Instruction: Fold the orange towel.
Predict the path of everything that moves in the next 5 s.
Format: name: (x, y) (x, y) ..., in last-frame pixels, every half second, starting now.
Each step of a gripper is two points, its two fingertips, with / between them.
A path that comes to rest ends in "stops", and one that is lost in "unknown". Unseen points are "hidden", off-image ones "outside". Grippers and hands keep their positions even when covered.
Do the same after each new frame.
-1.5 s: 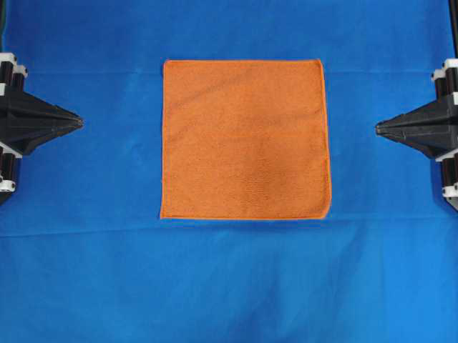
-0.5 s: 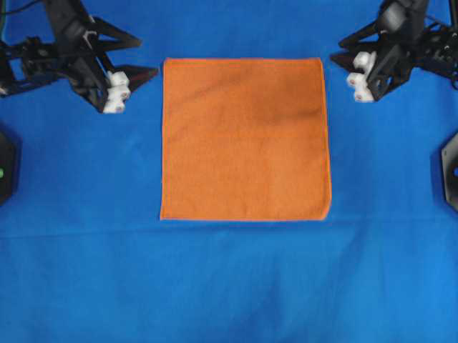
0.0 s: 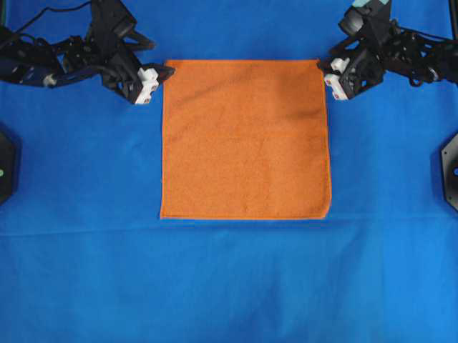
orange towel: (245, 140) (245, 139) (245, 139) (245, 148) (245, 160) (245, 172) (245, 177) stops
robot's left gripper: (155, 42)/(178, 72) (165, 51)/(180, 71) (170, 63)/(172, 65) (171, 52)/(173, 55) (170, 106)/(171, 109) (167, 181)/(167, 185) (171, 202)/(171, 205) (172, 186)/(174, 211) (171, 165)/(174, 196) (171, 134)/(177, 163) (168, 127)/(175, 154)
robot's right gripper: (313, 69)/(336, 45) (311, 69)/(331, 51) (317, 65)/(325, 56) (318, 59)/(326, 51) (311, 99)/(318, 89) (315, 188)/(319, 176) (323, 205)/(325, 193) (321, 208)/(325, 190) (316, 192)/(322, 155) (317, 154)/(331, 122) (315, 153)/(331, 122)

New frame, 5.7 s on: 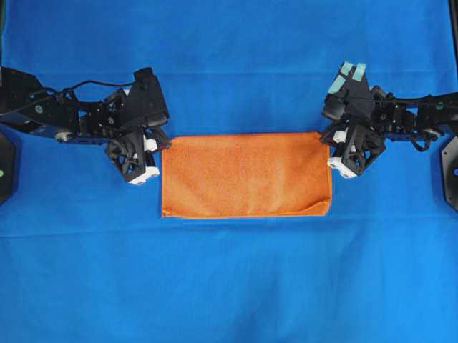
orange towel: (246, 175) (245, 172) (248, 159) (261, 145) (275, 125) (280, 123) (312, 129) (311, 129) (297, 131) (275, 134) (268, 136)
robot's left gripper: (168, 143)/(169, 146) (166, 139)/(167, 142) (163, 140)/(163, 143) (197, 177)/(197, 182) (270, 204)/(269, 208) (298, 207)/(297, 212) (336, 212)/(335, 217) (356, 218)/(355, 223) (277, 214)/(276, 218) (252, 215)/(251, 219) (254, 203)/(248, 243)
robot's right gripper: (320, 145)/(325, 133) (322, 138)/(327, 126) (329, 135)/(334, 122) (318, 88)/(325, 76) (287, 35)/(296, 22) (273, 26)/(281, 13) (304, 28)/(312, 16) (326, 35)/(335, 23) (265, 43)/(272, 30) (253, 47)/(260, 35) (245, 62)/(265, 25)

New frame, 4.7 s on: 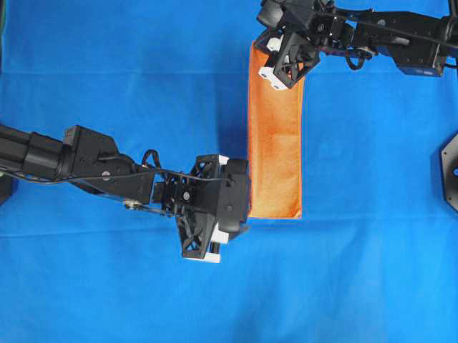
orange towel: (275, 134) (263, 137) (260, 139) (260, 139) (260, 139) (260, 139) (260, 139) (261, 138) (262, 136) (262, 135) (262, 139)
robot's left gripper: (252, 211)/(249, 229) (247, 201)/(241, 241) (199, 178)/(192, 221) (162, 108)/(163, 152) (163, 104)/(165, 147) (200, 57)/(212, 93) (218, 44)/(234, 73) (223, 47)/(234, 68) (228, 58)/(229, 60) (231, 48)/(233, 51) (232, 61)/(233, 63)
robot's right gripper: (251, 50)/(260, 34) (247, 64)/(267, 28) (292, 72)/(312, 31) (337, 113)/(349, 68) (337, 114)/(349, 71) (311, 72)/(334, 40) (292, 78)/(315, 49) (286, 77)/(306, 54) (293, 77)/(301, 68) (293, 67)/(301, 58) (293, 71)/(301, 62)

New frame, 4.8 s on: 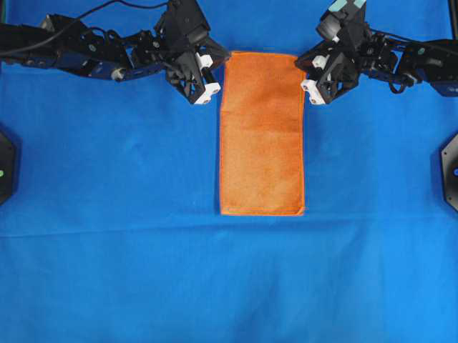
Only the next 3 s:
orange towel: (262, 134) (262, 149) (262, 160) (262, 171) (262, 175) stops
robot's left gripper: (232, 53)/(234, 56) (229, 104)/(230, 107) (224, 180)/(224, 183) (221, 204)/(220, 207) (218, 206)/(218, 209) (221, 187)/(216, 227) (199, 164)/(193, 208)
robot's right gripper: (293, 67)/(301, 57) (295, 100)/(301, 89) (300, 175)/(303, 162) (300, 193)/(302, 180) (291, 205)/(295, 182) (286, 217)/(292, 179) (307, 207)/(306, 158)

